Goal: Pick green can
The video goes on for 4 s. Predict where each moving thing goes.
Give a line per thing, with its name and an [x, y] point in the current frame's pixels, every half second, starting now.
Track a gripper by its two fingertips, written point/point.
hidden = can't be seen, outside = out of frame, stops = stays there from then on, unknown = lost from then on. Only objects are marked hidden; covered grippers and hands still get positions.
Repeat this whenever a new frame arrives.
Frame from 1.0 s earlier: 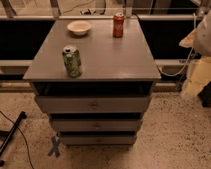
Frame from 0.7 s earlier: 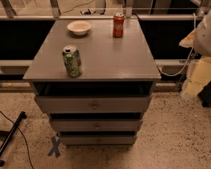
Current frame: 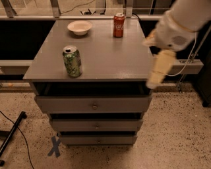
green soda can: [72, 61] [72, 61] [72, 61] [72, 61] [72, 61] [72, 61] [72, 61] [72, 59] [71, 51]
robot gripper: [151, 86]/[144, 43] [108, 80]/[97, 44] [92, 79]/[80, 44] [91, 78]/[83, 44] [87, 75]/[84, 42] [77, 73]/[76, 42] [72, 70]/[71, 47] [69, 66]/[70, 50] [67, 58]/[68, 44]

